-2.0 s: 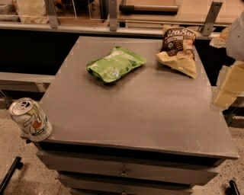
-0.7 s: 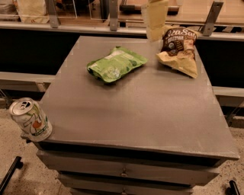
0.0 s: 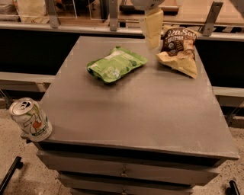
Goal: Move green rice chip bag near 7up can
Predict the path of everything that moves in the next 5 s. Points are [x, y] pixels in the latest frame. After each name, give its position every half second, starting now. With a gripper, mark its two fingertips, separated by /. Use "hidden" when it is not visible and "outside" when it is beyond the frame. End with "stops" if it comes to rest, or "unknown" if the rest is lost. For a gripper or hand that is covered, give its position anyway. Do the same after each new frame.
green rice chip bag: [116, 65] [116, 65] [116, 65] [116, 65] [116, 65] [115, 65] [111, 65] [112, 60] [113, 53] [110, 56] [100, 75]
robot gripper: [122, 0]/[155, 53] [115, 19]/[153, 61] [112, 33]/[148, 67] [105, 43]/[141, 72] [100, 51]/[136, 75] [100, 58]/[130, 74] [102, 62]/[122, 72] [110, 60]/[120, 67] [112, 55]/[121, 61] [108, 57]/[118, 64] [100, 75]/[109, 83]

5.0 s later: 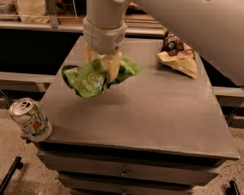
green rice chip bag: [100, 75] [96, 79] [88, 86] [85, 87] [84, 86] [84, 84] [83, 84] [78, 87] [74, 91] stops
robot gripper: [100, 75]/[109, 83] [96, 79]/[106, 87] [89, 85]/[99, 93] [86, 86]/[96, 94] [84, 85]/[95, 94] [84, 84]/[94, 93] [82, 85]/[92, 93] [77, 88]/[87, 96] [74, 90]/[84, 98] stops

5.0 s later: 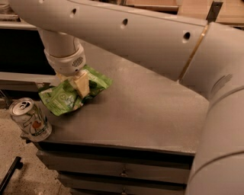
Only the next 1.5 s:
robot gripper: [74, 90]/[84, 98] [72, 89]/[84, 98] [62, 82]/[91, 100] [53, 77]/[98, 102]

